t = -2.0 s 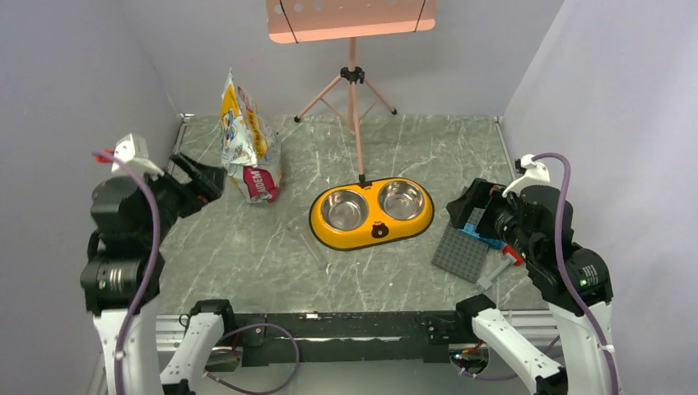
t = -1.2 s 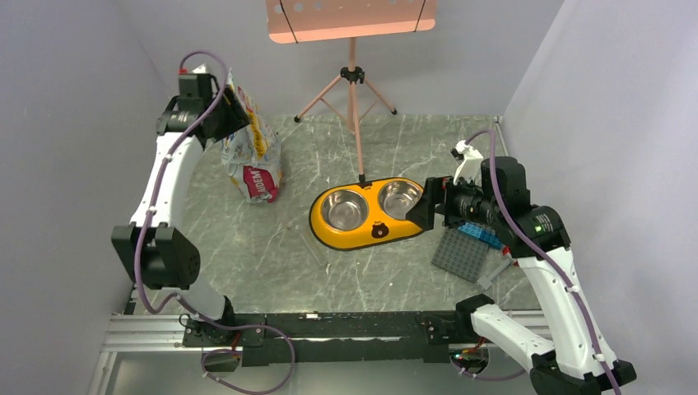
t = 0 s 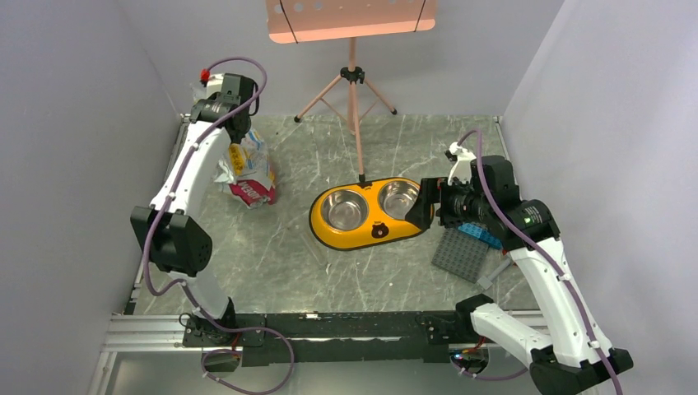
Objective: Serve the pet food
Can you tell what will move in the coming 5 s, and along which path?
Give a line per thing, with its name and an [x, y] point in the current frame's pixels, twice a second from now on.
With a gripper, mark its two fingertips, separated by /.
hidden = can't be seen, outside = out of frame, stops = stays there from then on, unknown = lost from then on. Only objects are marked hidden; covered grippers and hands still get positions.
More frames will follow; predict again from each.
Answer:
printed pet food bag: [242, 158] [233, 207] [237, 227] [257, 227] [266, 230] [268, 232] stops
robot's left gripper: [218, 141]/[218, 141] [220, 182]/[220, 182] [243, 208]/[243, 208] [282, 207]/[282, 207] [285, 204]/[285, 204] [251, 182]/[271, 170] [251, 181]/[257, 178] [258, 192]/[262, 190] [256, 201]/[261, 199] [261, 200]/[264, 199] [265, 199]/[268, 197]
robot's right gripper: [407, 217]/[436, 213] [400, 221]/[427, 216] [389, 232]/[415, 226] [327, 245]/[353, 234] [287, 241]/[308, 229] [288, 235]/[304, 224] [270, 196]/[276, 193] [270, 203]/[274, 200] [271, 205]/[275, 203] [272, 206]/[276, 204] [271, 202]/[278, 198]

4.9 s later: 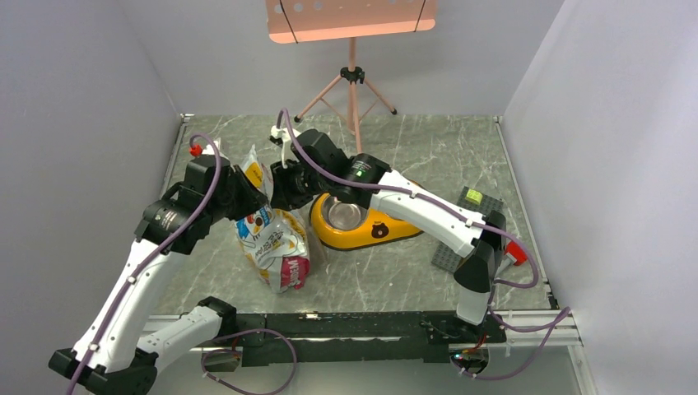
robot's left gripper: [263, 200]/[266, 198] [272, 195]/[272, 195] [276, 194]/[276, 194] [279, 188]/[282, 186] [276, 183]/[277, 182] [264, 181]/[269, 178] [267, 168]/[272, 164] [258, 178]/[270, 169] [271, 192]/[281, 187] [273, 197]/[286, 192] [271, 194]/[278, 191]
robot's right gripper: [272, 205]/[276, 202] [278, 212]/[298, 199] [292, 219]/[292, 219] [290, 218]/[290, 218] [288, 219]/[288, 219] [288, 220]/[288, 220] [289, 225]/[289, 225] stops

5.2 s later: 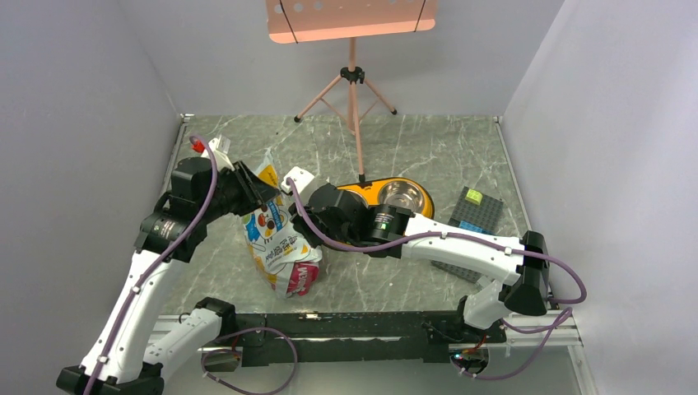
robot's left gripper: [273, 193]/[279, 191] [279, 195]/[282, 194] [282, 195]/[284, 194] [286, 196]/[287, 195] [276, 197]/[276, 197] [271, 198]/[271, 198] [272, 198]/[272, 198] [270, 199]/[270, 199] [259, 204]/[259, 204] [263, 197]/[263, 197] [271, 195]/[271, 195]
robot's right gripper: [295, 227]/[295, 227] [295, 227]/[295, 227] [295, 226]/[295, 226] [289, 226]/[289, 226] [282, 186]/[295, 179] [271, 189]/[274, 188] [272, 191]/[274, 190] [269, 193]/[269, 193] [281, 193]/[281, 193] [296, 204]/[306, 198] [275, 202]/[280, 200]

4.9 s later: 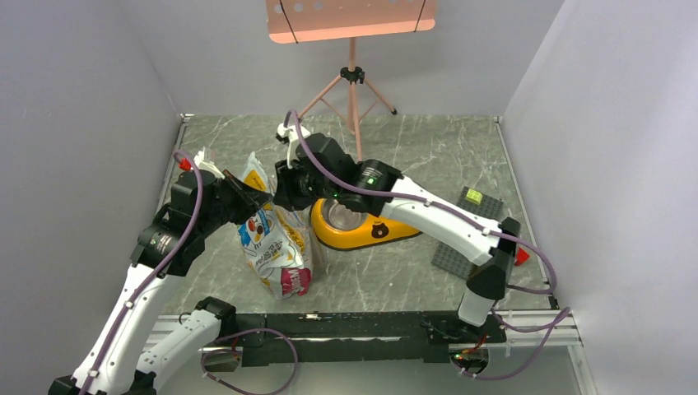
robot's left gripper: [271, 195]/[271, 195] [270, 195]/[270, 195] [272, 195]/[272, 195] [272, 196]/[272, 196] [271, 198]/[271, 198] [269, 206]/[269, 206] [264, 219]/[264, 219] [261, 214]/[261, 214] [263, 207]/[263, 207] [261, 206]/[261, 206] [253, 210]/[253, 210]
robot's right gripper: [275, 200]/[280, 197] [274, 199]/[275, 198] [277, 200]/[279, 199] [273, 203]/[276, 202] [274, 206]/[276, 205] [277, 211]/[277, 211] [275, 221]/[275, 221] [313, 210]/[313, 210] [273, 192]/[282, 187] [265, 211]/[272, 207] [270, 209]/[270, 209]

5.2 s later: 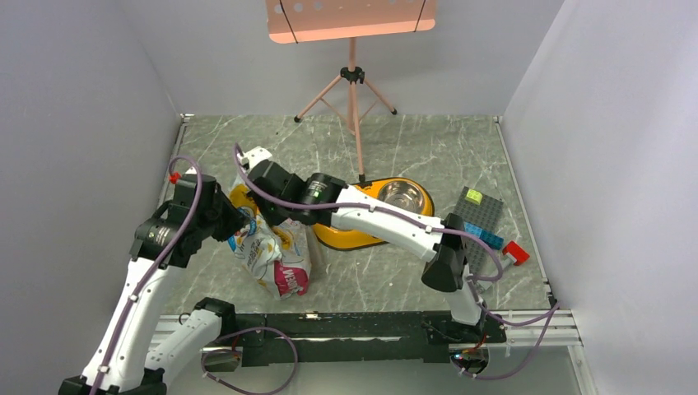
robot's left gripper: [248, 219]/[248, 219] [245, 207]/[259, 195] [259, 203]/[268, 196] [260, 205]/[269, 199] [260, 204]/[260, 204] [255, 198]/[263, 194] [261, 196]/[268, 193] [259, 202]/[262, 201] [261, 205]/[261, 205] [239, 208]/[239, 208] [243, 206]/[243, 206]
robot's right gripper: [268, 211]/[268, 211] [274, 201]/[274, 201] [272, 202]/[272, 202] [272, 205]/[272, 205] [270, 201]/[277, 197] [273, 196]/[278, 194] [268, 208]/[270, 208] [265, 209]/[265, 209] [262, 212]/[262, 212] [275, 192]/[275, 192] [267, 196]/[275, 193]

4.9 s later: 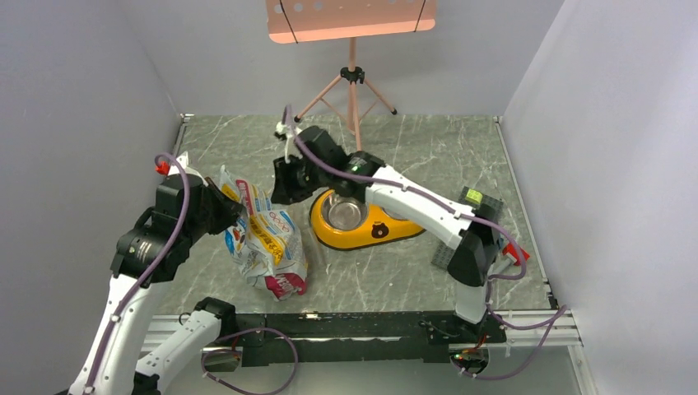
robot's left gripper: [243, 205]/[243, 205] [245, 205]/[245, 205] [245, 205]/[245, 205] [238, 207]/[238, 207] [241, 209]/[241, 209] [261, 194]/[261, 194] [261, 196]/[261, 196] [261, 195]/[261, 195] [254, 197]/[254, 197] [247, 206]/[247, 206] [257, 199]/[257, 199]
robot's right gripper: [272, 201]/[277, 198] [248, 211]/[256, 207] [245, 216]/[248, 214] [246, 211]/[246, 211] [293, 206]/[293, 206] [263, 190]/[272, 185] [261, 207]/[268, 203] [260, 206]/[260, 206] [259, 205]/[259, 205] [294, 195]/[294, 195] [274, 194]/[284, 189]

